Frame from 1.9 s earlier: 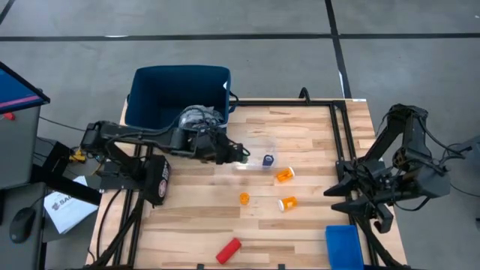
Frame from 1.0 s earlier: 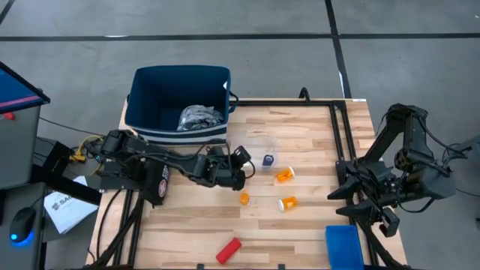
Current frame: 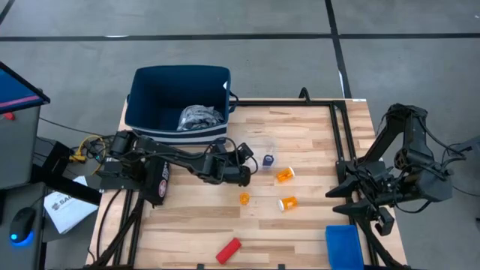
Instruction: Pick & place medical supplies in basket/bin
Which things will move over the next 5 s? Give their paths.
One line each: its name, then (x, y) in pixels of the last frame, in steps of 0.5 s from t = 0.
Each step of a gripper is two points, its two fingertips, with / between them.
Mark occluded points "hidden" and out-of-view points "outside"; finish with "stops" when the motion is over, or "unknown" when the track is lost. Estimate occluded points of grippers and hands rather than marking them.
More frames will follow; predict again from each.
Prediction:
robot's left gripper: (243, 154)/(243, 154) (246, 157)/(246, 157) (246, 157)/(246, 157) (243, 159)/(243, 159) stops

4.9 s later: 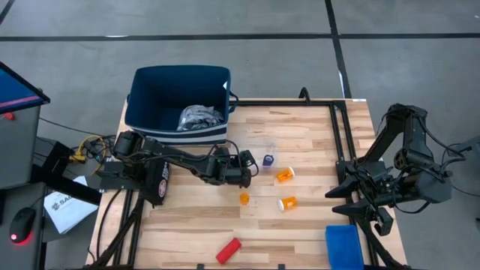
robot's left gripper: (241, 162)/(244, 160) (242, 162)/(246, 161) (247, 210)/(249, 215) (240, 263)/outside (243, 244)/(236, 258) (241, 243)/(234, 253) (238, 239)/(231, 248) (238, 241)/(232, 248) (239, 244)/(233, 250) (233, 243)/(232, 245) (237, 237)/(236, 237)

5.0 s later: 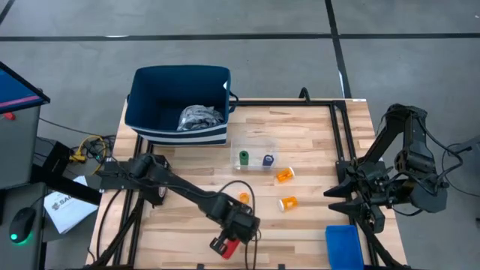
red bandage roll: (233, 245) (253, 194) (262, 157) (257, 142) (258, 144) (256, 145) (256, 147) (256, 149) stops
robot's left gripper: (237, 237)/(236, 237) (251, 189)/(251, 189) (260, 144)/(260, 144) (257, 140)/(257, 140) (256, 139)/(256, 139) (254, 141)/(254, 141) (255, 144)/(255, 144) (256, 148)/(256, 148) (256, 149)/(256, 149) (257, 150)/(257, 151) (257, 150)/(257, 153)

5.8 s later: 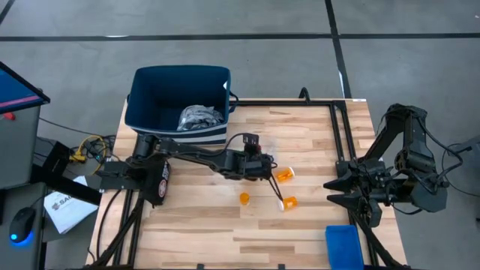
orange pill bottle: (245, 199) (245, 199) hidden hidden hidden hidden (245, 199) (246, 199) (260, 187) (274, 176) (282, 167)
robot's left gripper: (259, 147)/(259, 151) (259, 156)/(259, 162) (242, 211)/(234, 228) (247, 212)/(241, 229) (248, 192)/(246, 209) (245, 191)/(246, 207) (244, 193)/(246, 205) (246, 194)/(248, 202) (263, 187)/(267, 195) (273, 168)/(276, 174) (275, 161)/(278, 167)
robot's right gripper: (326, 196)/(323, 185) (326, 196)/(323, 183) (326, 197)/(322, 183) (326, 200)/(322, 186) (321, 205)/(318, 190) (321, 204)/(318, 190) (321, 204)/(318, 190) (321, 204)/(318, 190) (327, 214)/(323, 195) (313, 211)/(312, 190) (291, 195)/(292, 169)

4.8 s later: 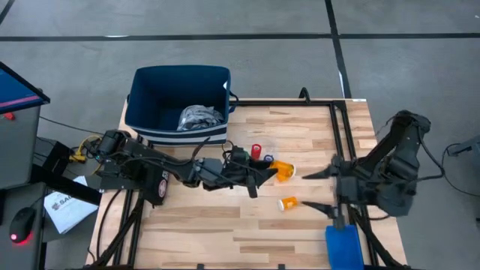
orange pill bottle: (282, 169) (281, 164) (280, 159) (280, 154) (280, 154) (280, 154) (280, 154) (280, 154) (280, 158) hidden hidden
robot's left gripper: (275, 163)/(278, 169) (276, 160)/(278, 166) (271, 146)/(274, 152) (271, 148)/(274, 154) (271, 150)/(274, 155) (271, 150)/(274, 155) (272, 151)/(274, 156) (272, 152)/(275, 157) (272, 156)/(275, 165) (240, 144)/(242, 159) (214, 129)/(217, 143)
robot's right gripper: (300, 201)/(301, 178) (281, 187)/(284, 160) (271, 173)/(275, 149) (268, 161)/(275, 138) (268, 161)/(274, 142) (267, 160)/(272, 142) (266, 157)/(272, 141) (267, 157)/(271, 145) (268, 158)/(272, 147) (278, 166)/(282, 154) (299, 218)/(301, 205)

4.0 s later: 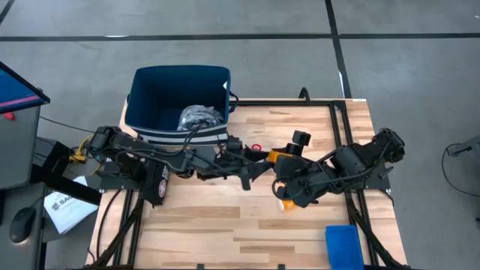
orange pill bottle: (280, 158) hidden hidden hidden hidden hidden hidden hidden (339, 249) stops
robot's left gripper: (272, 156)/(275, 165) (240, 144)/(242, 159) (214, 129)/(217, 143) (220, 133)/(223, 148) (217, 124)/(222, 137) (217, 121)/(221, 134) (216, 121)/(221, 133) (219, 131)/(223, 145) (214, 158)/(215, 178) (211, 164)/(211, 183) (211, 164)/(211, 183)
robot's right gripper: (268, 158)/(272, 147) (278, 166)/(282, 154) (299, 218)/(301, 205) (328, 245)/(332, 234) (333, 250)/(337, 239) (338, 253)/(340, 242) (339, 255)/(342, 241) (314, 228)/(318, 214) (299, 213)/(297, 195) (299, 209)/(294, 193) (297, 208)/(294, 192)

